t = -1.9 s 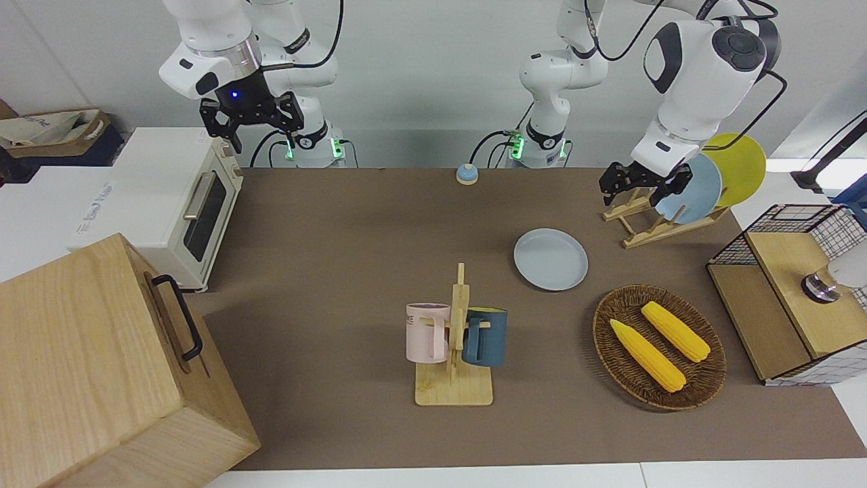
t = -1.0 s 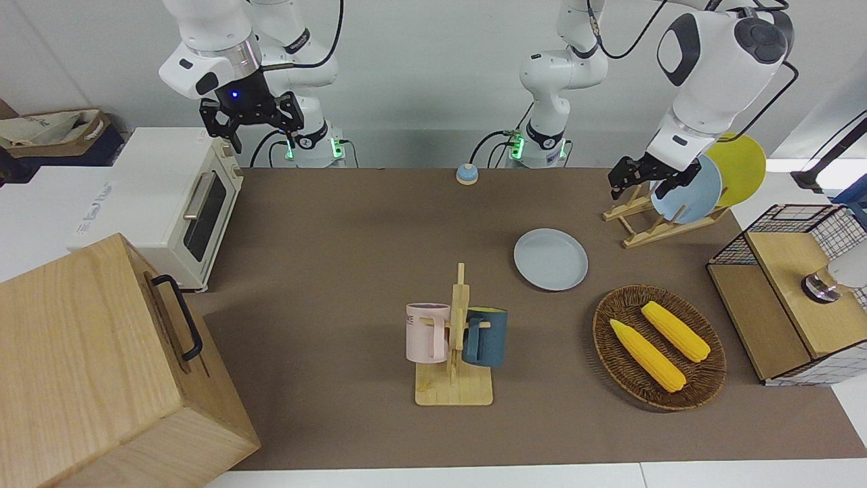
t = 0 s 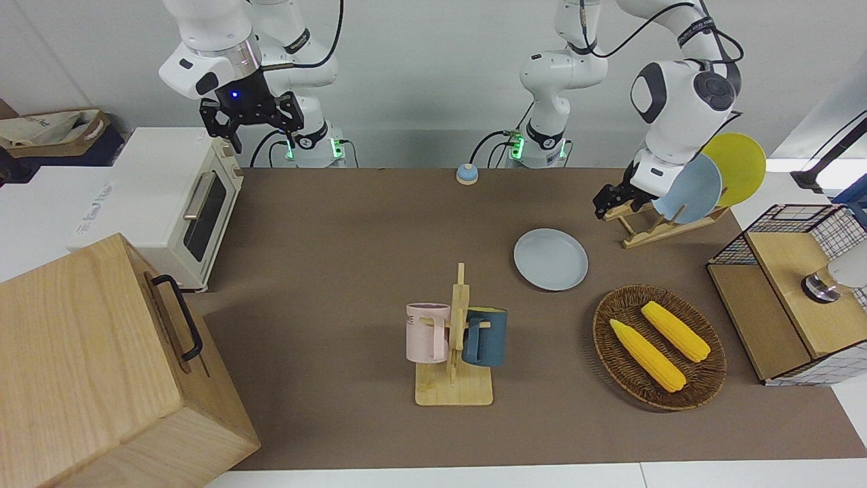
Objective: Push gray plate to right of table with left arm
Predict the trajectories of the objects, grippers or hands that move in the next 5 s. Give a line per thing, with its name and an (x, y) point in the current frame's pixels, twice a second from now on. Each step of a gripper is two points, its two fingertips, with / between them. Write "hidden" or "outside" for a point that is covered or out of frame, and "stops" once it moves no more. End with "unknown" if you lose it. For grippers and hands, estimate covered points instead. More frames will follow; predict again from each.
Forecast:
gray plate: (551, 259) (551, 259) (551, 259) (551, 259) (547, 254) (542, 250) (540, 248) (533, 248) (523, 248) (502, 246) (476, 246)
robot's left gripper: (600, 215)/(633, 209) (573, 229)/(603, 222) (567, 234)/(596, 226) (562, 236)/(591, 229) (556, 241)/(584, 234) (564, 241)/(573, 239) (567, 241)/(569, 241) (560, 240)/(561, 240) (549, 239)/(550, 239) (527, 237)/(528, 236) (500, 235)/(501, 235)

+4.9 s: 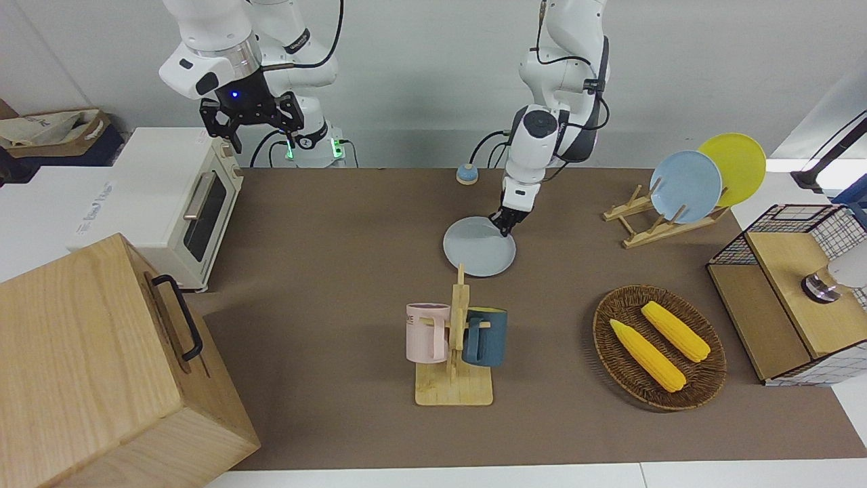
gray plate: (480, 245) (455, 249) (429, 253) (398, 255) (371, 256) (353, 254) (343, 255) stops
robot's left gripper: (504, 235)/(505, 234) (477, 237)/(478, 237) (453, 239)/(454, 238) (423, 242)/(424, 241) (397, 242)/(398, 241) (381, 240)/(382, 240) (372, 242)/(374, 242) (369, 253)/(390, 241) (377, 249)/(406, 231) (427, 229)/(461, 212) (501, 198)/(540, 184)

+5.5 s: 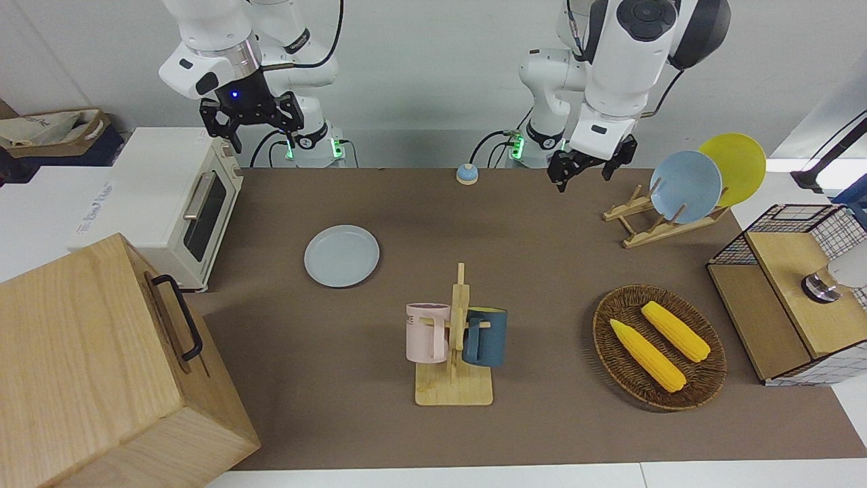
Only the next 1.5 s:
robot's left gripper: (562, 189)/(604, 178) (625, 178)/(666, 171) (636, 190)/(675, 183) (624, 190)/(663, 186)

